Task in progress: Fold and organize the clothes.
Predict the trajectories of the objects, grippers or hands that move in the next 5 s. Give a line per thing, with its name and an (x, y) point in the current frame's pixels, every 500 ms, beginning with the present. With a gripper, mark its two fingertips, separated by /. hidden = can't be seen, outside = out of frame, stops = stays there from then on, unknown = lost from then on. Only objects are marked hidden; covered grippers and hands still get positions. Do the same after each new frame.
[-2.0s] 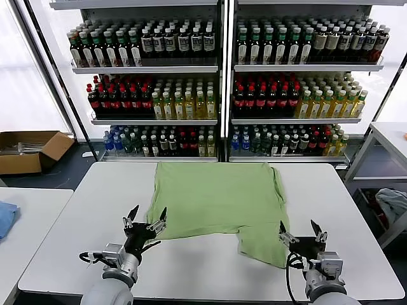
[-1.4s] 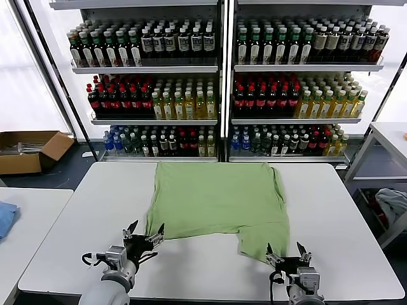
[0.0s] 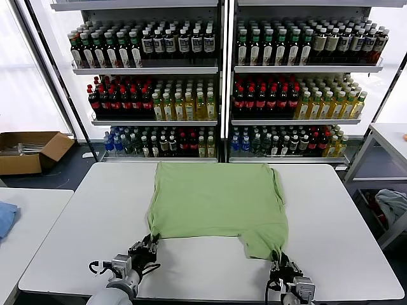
green shirt: (221, 203) (221, 203) (218, 190) (217, 187) stops
robot's left gripper: (153, 238)/(158, 239) (157, 229)/(158, 229) (157, 202)/(158, 202) (161, 186)/(162, 186) (166, 181)/(167, 181) (162, 178)/(167, 178) (149, 180)/(166, 180) (144, 191)/(166, 192) (144, 193)/(166, 194) (144, 195)/(164, 196) (152, 200)/(159, 200)
robot's right gripper: (279, 258)/(276, 258) (281, 234)/(279, 233) (284, 199)/(282, 199) (276, 181)/(275, 181) (266, 180)/(264, 180) (265, 173)/(257, 172) (280, 172)/(260, 167) (297, 191)/(274, 188) (295, 198)/(272, 196) (291, 203)/(270, 200) (284, 206)/(275, 205)

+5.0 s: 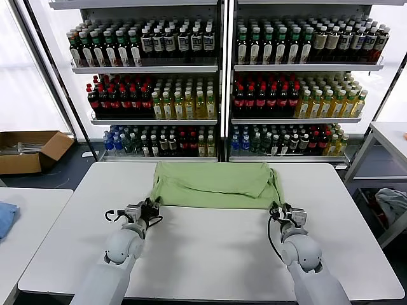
green shirt: (217, 184) (218, 186) (219, 201) (221, 215) (223, 227) (223, 230) stops
robot's left gripper: (152, 200)/(159, 200) (154, 204)/(155, 204) (147, 211)/(149, 211) (143, 234)/(145, 234) (141, 262)/(143, 262) (136, 256)/(151, 259) (129, 240)/(156, 244) (132, 231)/(157, 235) (135, 219)/(159, 224) (141, 192)/(163, 196) (142, 182)/(163, 185)
robot's right gripper: (284, 206)/(275, 205) (282, 209)/(280, 209) (291, 211)/(289, 211) (299, 242)/(297, 241) (301, 266)/(294, 266) (306, 256)/(282, 255) (305, 251)/(277, 250) (298, 232)/(271, 230) (288, 204)/(264, 203) (275, 174)/(253, 172) (268, 164)/(247, 163)

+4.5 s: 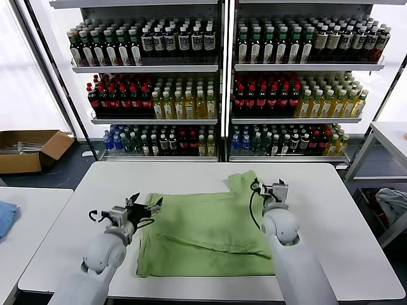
green shirt: (223, 232) (223, 232) (223, 232) (223, 232) (223, 232) (223, 232) (222, 233) (221, 233) (220, 234) (219, 239) (219, 243)
robot's left gripper: (141, 192)/(163, 196) (142, 182)/(163, 185) (144, 185)/(164, 188) (143, 190)/(163, 192) (148, 197)/(163, 199) (160, 201)/(163, 201) (161, 198)/(162, 198) (159, 193)/(160, 193) (157, 191)/(158, 192) (155, 201)/(157, 201) (157, 214)/(158, 214)
robot's right gripper: (275, 174)/(253, 172) (268, 164)/(247, 163) (265, 169)/(245, 168) (264, 174)/(244, 172) (261, 180)/(243, 179) (257, 184)/(251, 183) (259, 179)/(257, 179) (264, 169)/(262, 169) (270, 178)/(268, 177) (277, 198)/(276, 198) (282, 211)/(280, 211)

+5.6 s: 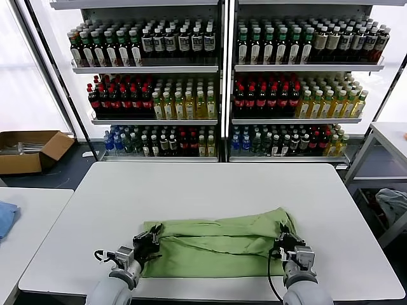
green shirt: (220, 247) (220, 248) (219, 249) (218, 249) (218, 249) (218, 249) (216, 249) (191, 245) (137, 236) (116, 231) (134, 232)
robot's left gripper: (159, 224)/(161, 225) (154, 225)/(156, 225) (151, 225)/(156, 226) (138, 219)/(158, 223) (131, 227)/(156, 229) (132, 237)/(156, 238) (138, 239)/(149, 240) (134, 234)/(136, 234) (70, 212)/(72, 212) (52, 204)/(54, 204) (120, 208)/(122, 208)
robot's right gripper: (283, 225)/(281, 225) (287, 229)/(285, 229) (288, 233)/(282, 232) (298, 221)/(276, 219) (308, 206)/(280, 203) (307, 205)/(278, 203) (309, 203)/(280, 200) (310, 200)/(281, 198) (308, 198)/(279, 195) (309, 200)/(280, 197) (314, 206)/(283, 203)

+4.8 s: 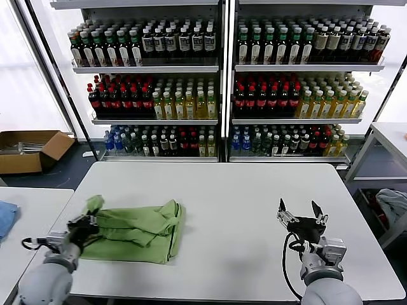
green shirt: (132, 232) (139, 232) (142, 232) (143, 232) (144, 233) (144, 233) (144, 233) (144, 233) (144, 233) (133, 230) (81, 218)
robot's left gripper: (96, 207)/(98, 207) (142, 208)/(143, 208) (163, 208)/(164, 208) (176, 217)/(185, 219) (185, 217)/(206, 219) (137, 199)/(160, 199) (109, 211)/(132, 210) (106, 222)/(129, 221) (116, 225)/(128, 224) (116, 223)/(118, 223) (53, 199)/(55, 199)
robot's right gripper: (312, 203)/(282, 200) (316, 212)/(285, 208) (316, 217)/(285, 213) (315, 218)/(284, 215) (311, 218)/(281, 215) (302, 211)/(273, 209) (299, 209)/(271, 207) stops

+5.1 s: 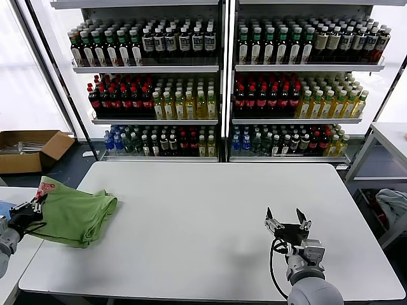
green shirt: (69, 215) (103, 219) (138, 223) (164, 226) (176, 230) (181, 231) (181, 231) (184, 230) (214, 222) (226, 219) (227, 219)
robot's left gripper: (45, 195)/(47, 196) (90, 196)/(92, 196) (166, 212)/(168, 213) (199, 210)/(205, 211) (189, 205)/(209, 207) (141, 195)/(166, 196) (124, 196)/(150, 197) (120, 199)/(146, 199) (122, 199)/(148, 198) (127, 201)/(153, 201) (129, 205)/(155, 205)
robot's right gripper: (296, 210)/(269, 208) (302, 216)/(274, 213) (303, 222)/(275, 219) (299, 225)/(271, 223) (280, 226)/(254, 223) (240, 228)/(217, 223) (221, 233)/(205, 230) (215, 233)/(213, 233) (243, 220)/(242, 220) (274, 200)/(260, 202) (262, 203)/(239, 204)

